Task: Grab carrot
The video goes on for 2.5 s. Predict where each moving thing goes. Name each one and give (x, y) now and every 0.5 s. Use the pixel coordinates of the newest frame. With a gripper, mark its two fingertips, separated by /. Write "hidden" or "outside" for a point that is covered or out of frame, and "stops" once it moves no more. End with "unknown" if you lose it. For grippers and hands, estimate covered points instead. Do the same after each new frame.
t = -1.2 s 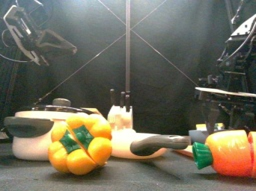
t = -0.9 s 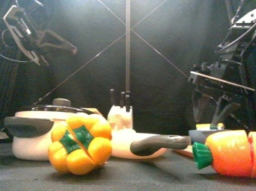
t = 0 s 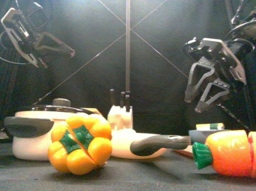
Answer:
right gripper: (187, 101)/(198, 112) (212, 93)/(209, 109) (250, 92)/(222, 120) (250, 138)/(228, 145) (250, 164)/(230, 154) (245, 167)/(229, 154)

